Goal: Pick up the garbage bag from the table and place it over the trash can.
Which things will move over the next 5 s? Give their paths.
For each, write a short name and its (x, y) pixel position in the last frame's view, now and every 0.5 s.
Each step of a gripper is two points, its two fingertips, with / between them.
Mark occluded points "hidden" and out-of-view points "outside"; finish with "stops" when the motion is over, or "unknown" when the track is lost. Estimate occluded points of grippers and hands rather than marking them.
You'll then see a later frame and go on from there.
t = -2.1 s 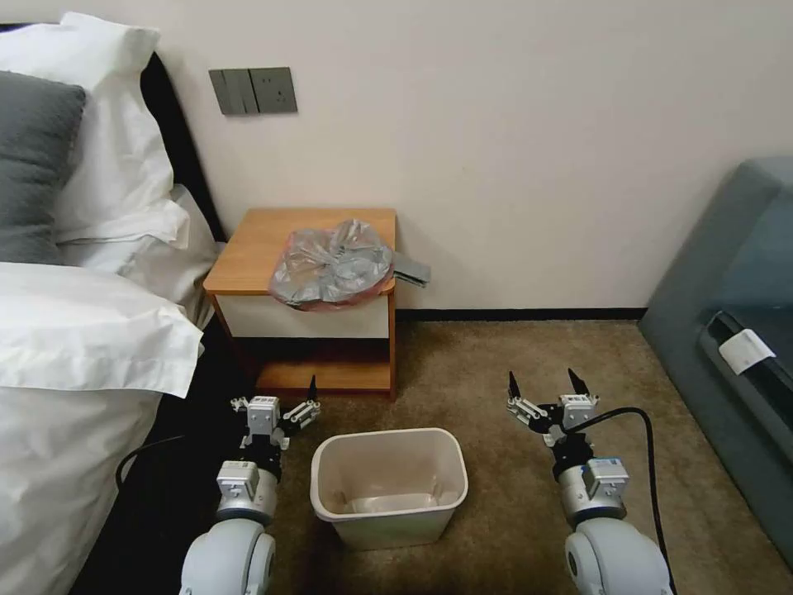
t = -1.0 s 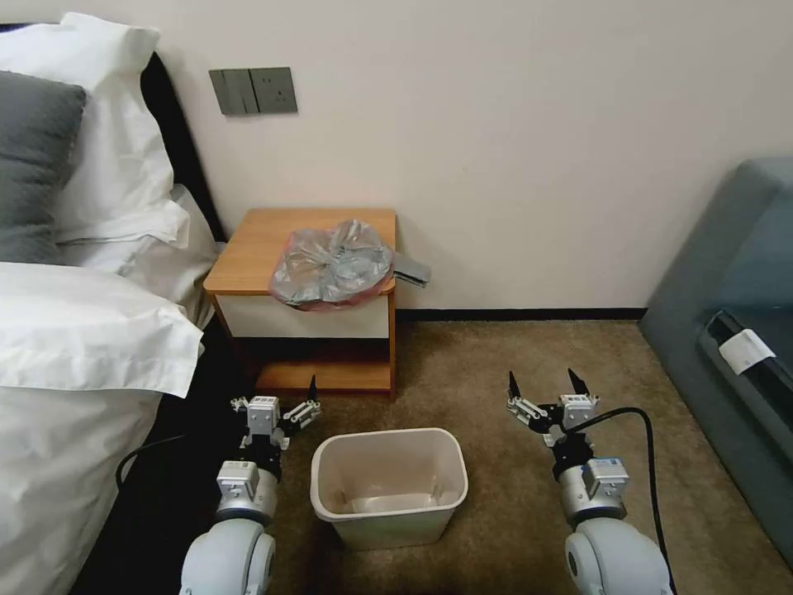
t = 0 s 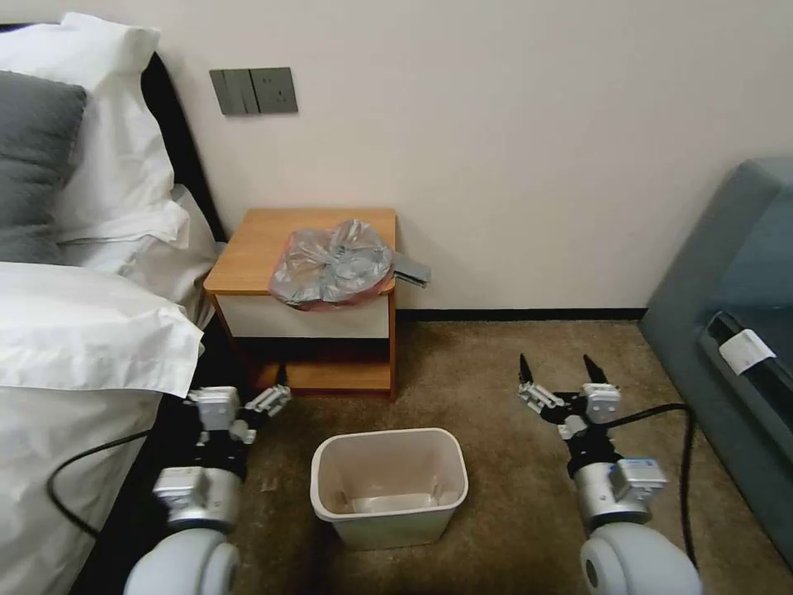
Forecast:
gray garbage bag with pink rim: (339, 265) (339, 265) (339, 265) (339, 265) (339, 265) (339, 265) (339, 265) (338, 265) (328, 277) (324, 312) (333, 349)
robot's left gripper: (236, 366)/(296, 365) (168, 337)/(245, 332) (176, 350)/(252, 347) (167, 361)/(245, 357) (149, 383)/(230, 378) (144, 397)/(225, 390) (142, 405)/(224, 398) (147, 405)/(229, 398) (147, 399)/(228, 392) (153, 381)/(235, 377) (156, 370)/(237, 366)
robot's right gripper: (577, 366)/(517, 366) (616, 338)/(547, 329) (595, 344)/(533, 334) (521, 327)/(499, 297) (449, 304)/(450, 265) (425, 301)/(427, 264) (422, 296)/(422, 266) (418, 276)/(418, 265) (407, 274)/(407, 274) (405, 285)/(405, 285) (387, 324)/(387, 324)

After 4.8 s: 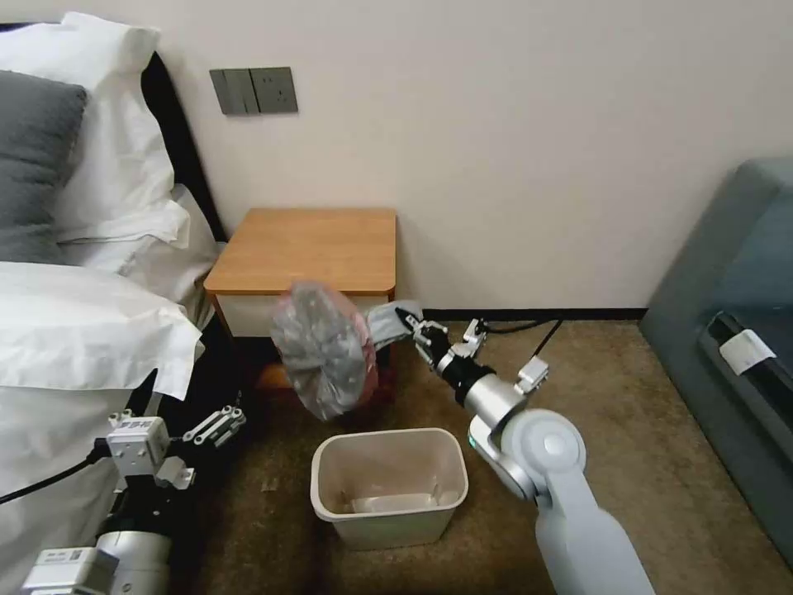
gray garbage bag with pink rim: (331, 347) (337, 352) (322, 378) (307, 404) (324, 439) (339, 467) (331, 479) stops
robot's left gripper: (156, 371)/(238, 368) (154, 370)/(235, 366) (141, 361)/(224, 356) (128, 358)/(211, 349) (133, 356)/(215, 347) (147, 361)/(225, 353) (180, 380)/(247, 372) (190, 386)/(255, 379) stops
robot's right gripper: (398, 311)/(398, 311) (368, 317)/(368, 317) (347, 297)/(347, 297) (347, 338)/(347, 337) (405, 387)/(405, 387) (416, 416)/(416, 416) (416, 446)/(416, 446) (419, 448)/(419, 448) (418, 452)/(418, 452) (417, 459)/(416, 459) (423, 453)/(415, 449)

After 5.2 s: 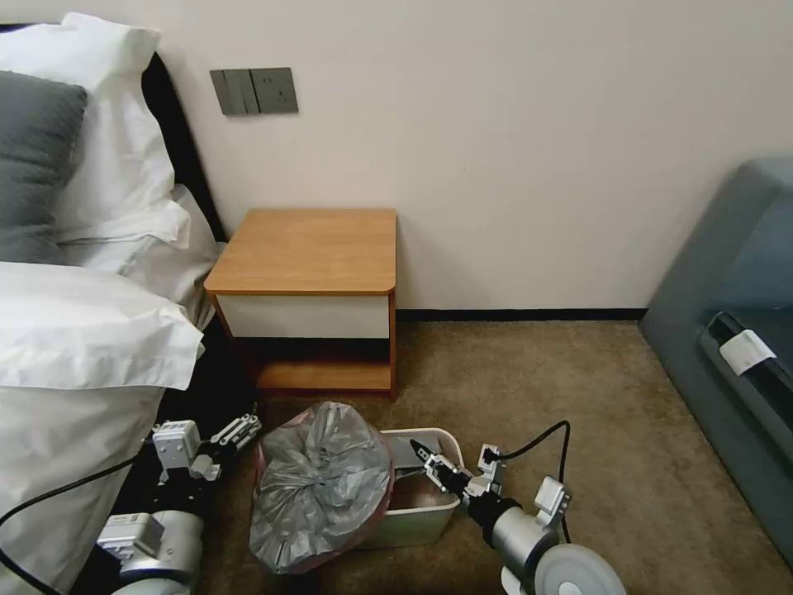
robot's left gripper: (189, 390)/(254, 384) (188, 390)/(253, 383) (187, 388)/(252, 382) (187, 387)/(251, 380) (190, 385)/(253, 378) (201, 365)/(269, 365) (264, 405)/(327, 409) (278, 437)/(338, 439) (274, 454)/(332, 453) (280, 462)/(336, 461) (269, 447)/(329, 445)
robot's right gripper: (430, 453)/(414, 445) (451, 462)/(419, 444) (440, 454)/(406, 433) (450, 451)/(411, 435) (477, 437)/(435, 419) (497, 421)/(455, 400) (505, 416)/(463, 394) (512, 423)/(469, 399) stops

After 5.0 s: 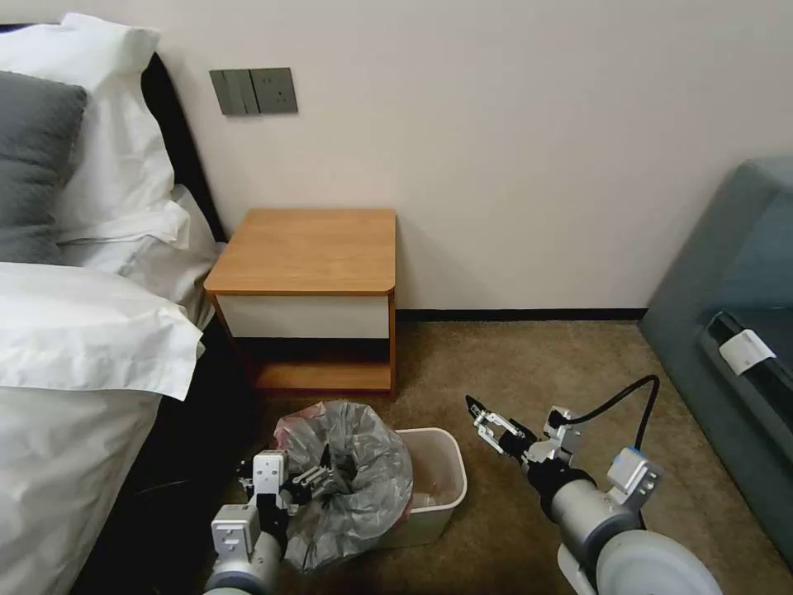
gray garbage bag with pink rim: (339, 483) (341, 484) (343, 487) (343, 486) (340, 467) (335, 444) (328, 426) (320, 412) (318, 408) stops
beige trash can: (389, 487) (389, 487) (389, 487) (389, 487) (387, 470) (385, 448) (381, 433) (378, 421) (376, 417) stops
robot's left gripper: (269, 447)/(329, 445) (282, 460)/(339, 459) (288, 468)/(343, 465) (301, 467)/(338, 464) (311, 451)/(321, 450) (308, 427)/(314, 427) (301, 393)/(307, 392) (292, 383)/(298, 383) (287, 380)/(294, 380) stops
robot's right gripper: (511, 424)/(469, 399) (514, 426)/(472, 401) (517, 424)/(475, 399) (517, 425)/(476, 399) (519, 420)/(477, 394) (516, 398)/(473, 376) (456, 356)/(410, 372) (410, 347)/(370, 371) (389, 351)/(352, 364) (361, 354)/(344, 360) (354, 354)/(354, 354)

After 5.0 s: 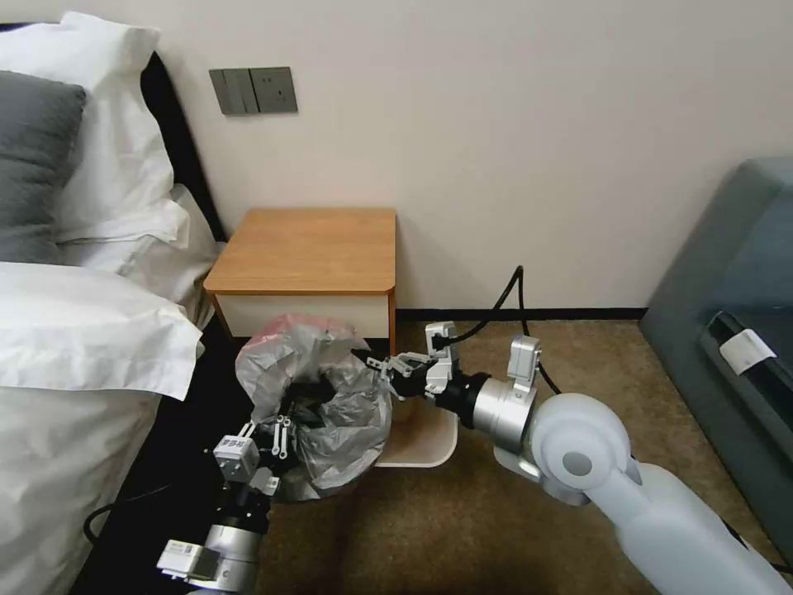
gray garbage bag with pink rim: (315, 407) (333, 398) (346, 403) (358, 407) (360, 409) (349, 406) (349, 399) (353, 389) (350, 383) (345, 377) (337, 373)
beige trash can: (373, 415) (377, 414) (380, 421) (384, 428) (380, 430) (368, 424) (366, 417) (369, 408) (368, 402) (364, 395) (355, 389)
robot's left gripper: (285, 379)/(292, 379) (289, 381)/(295, 381) (294, 381)/(300, 381) (306, 383)/(312, 384) (291, 381)/(297, 381) (285, 386)/(290, 385) (286, 389)/(291, 388) (289, 378)/(295, 377) (288, 374)/(293, 373) (285, 372)/(290, 371) (270, 365)/(275, 363)
robot's right gripper: (354, 354)/(354, 354) (396, 330)/(396, 330) (428, 331)/(428, 331) (441, 335)/(440, 335) (455, 359)/(454, 359) (447, 338)/(434, 339) (467, 363)/(427, 363) (429, 410)/(391, 384) (407, 410)/(375, 389) (391, 397)/(379, 393) (406, 398)/(391, 390)

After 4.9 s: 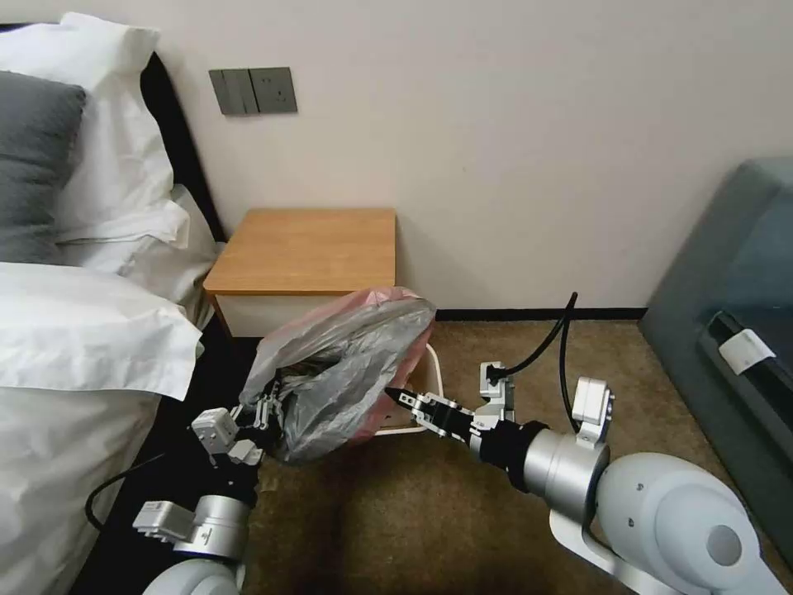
gray garbage bag with pink rim: (337, 373) (339, 370) (340, 369) (341, 369) (343, 370) (339, 368) (329, 366) (326, 358) (321, 353) (319, 360) (318, 363)
beige trash can: (354, 389) (356, 388) (358, 387) (360, 388) (362, 389) (353, 385) (338, 376) (330, 368) (325, 362) (324, 367) (322, 368)
robot's left gripper: (271, 365)/(276, 364) (269, 360)/(274, 359) (272, 359)/(277, 358) (275, 360)/(281, 359) (281, 366)/(286, 365) (271, 367)/(276, 365) (248, 361)/(253, 359) (244, 356)/(248, 353) stops
robot's right gripper: (404, 398)/(391, 392) (419, 400)/(387, 376) (410, 400)/(374, 372) (399, 387)/(371, 367) (383, 379)/(374, 374) (391, 381)/(390, 381) (407, 405)/(407, 405) (415, 390)/(414, 390) (416, 382)/(416, 382) (433, 388)/(419, 385) (478, 354)/(438, 357)

